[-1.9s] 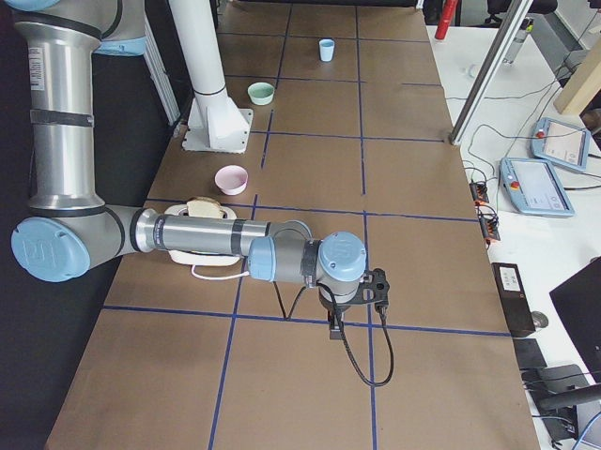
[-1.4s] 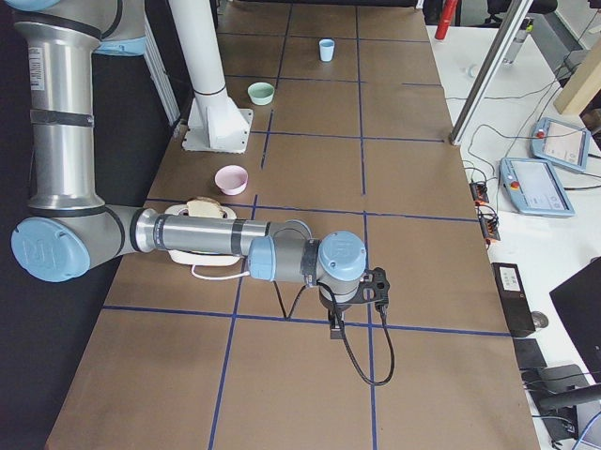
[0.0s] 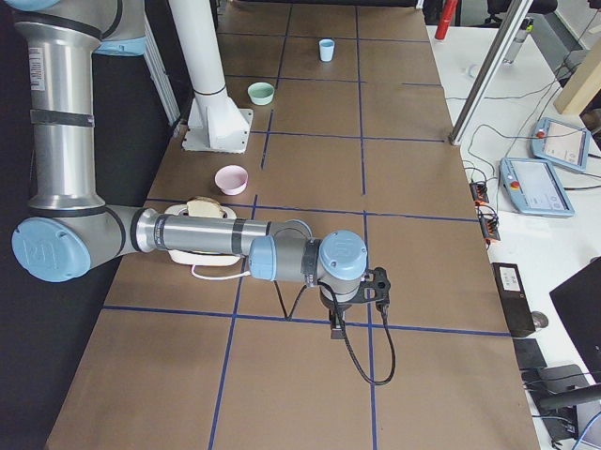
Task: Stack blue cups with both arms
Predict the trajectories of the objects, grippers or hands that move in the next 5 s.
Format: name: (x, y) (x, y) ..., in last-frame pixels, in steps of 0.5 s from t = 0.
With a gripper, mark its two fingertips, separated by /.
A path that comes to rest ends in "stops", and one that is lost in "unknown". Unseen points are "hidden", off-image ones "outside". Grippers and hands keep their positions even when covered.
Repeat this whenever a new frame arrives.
light blue cup: (327, 50) (327, 50) (327, 50) (327, 50) (327, 50) (327, 49) (328, 48) (329, 47) (333, 58) (330, 88) (323, 117)
robot's left gripper: outside outside (335, 9)/(335, 16) (330, 24)/(331, 30) (327, 31)/(328, 39) (325, 39)/(325, 47) (325, 44)/(325, 48) (325, 45)/(325, 45) (334, 48)/(334, 49) (322, 90)/(322, 91) (320, 116)/(320, 116)
robot's right gripper: (334, 295)/(336, 330) (335, 294)/(337, 329) (336, 292)/(338, 327) (337, 292)/(339, 327) (337, 291)/(340, 326) (337, 291)/(339, 326) (337, 291)/(339, 326) (337, 291)/(339, 326) (338, 289)/(340, 324) (341, 283)/(344, 318) (339, 284)/(343, 318)

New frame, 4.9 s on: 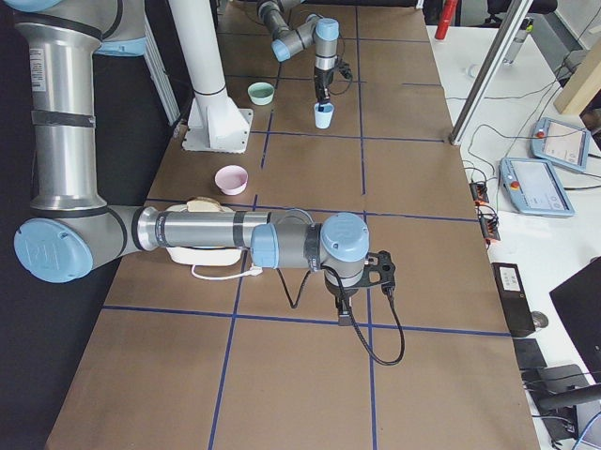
robot's left gripper: (319, 111)/(319, 111) (322, 121)/(322, 122) (321, 121)/(321, 122) (318, 114)/(324, 123) (318, 100)/(325, 111) (318, 69)/(324, 79) (319, 41)/(323, 51) (320, 33)/(322, 43) stops
robot's right gripper: (340, 283)/(343, 317) (339, 285)/(341, 319) (339, 284)/(342, 319) (341, 283)/(344, 318) (339, 284)/(342, 319) (338, 278)/(340, 312) (340, 251)/(339, 281) (332, 237)/(331, 264) (328, 249)/(326, 276) (324, 255)/(322, 279) (323, 263)/(323, 268)

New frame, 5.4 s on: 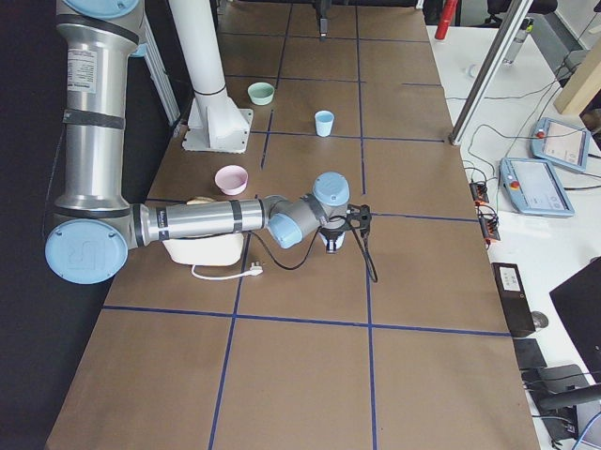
light blue cup: (332, 236) (333, 190) (334, 145) (335, 108) (331, 105) (328, 102) (326, 107) (325, 115) (325, 122) stops
robot's left gripper: (319, 31)/(322, 42) (324, 23)/(324, 35) (333, 13)/(330, 25) (338, 10)/(335, 21) (342, 7)/(339, 17) (345, 2)/(341, 12) (345, 1)/(341, 11) (345, 0)/(341, 10) outside/(341, 10) outside outside
robot's right gripper: (332, 244)/(332, 245) (348, 197)/(348, 198) (348, 140)/(348, 141) (328, 112)/(328, 113) (322, 107)/(322, 107) (325, 107)/(325, 107) (325, 107)/(325, 109) (325, 101)/(322, 114) (327, 96)/(324, 114) (340, 111)/(339, 131) (349, 157)/(355, 179)

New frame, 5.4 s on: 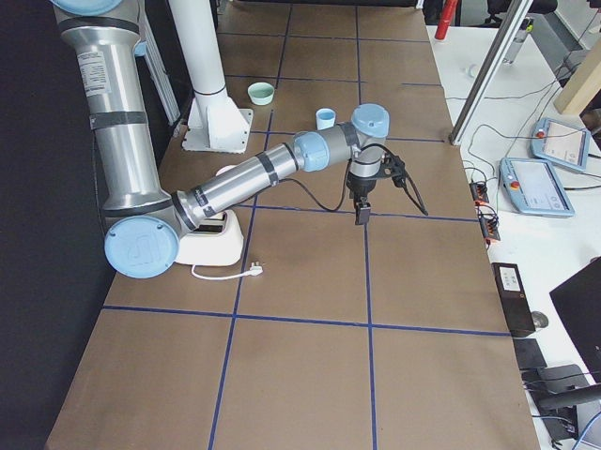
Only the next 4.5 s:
robot's right gripper: (353, 199)/(359, 223) (343, 234)/(347, 262) (338, 262)/(343, 294) (328, 288)/(329, 321) (330, 291)/(330, 325) stops

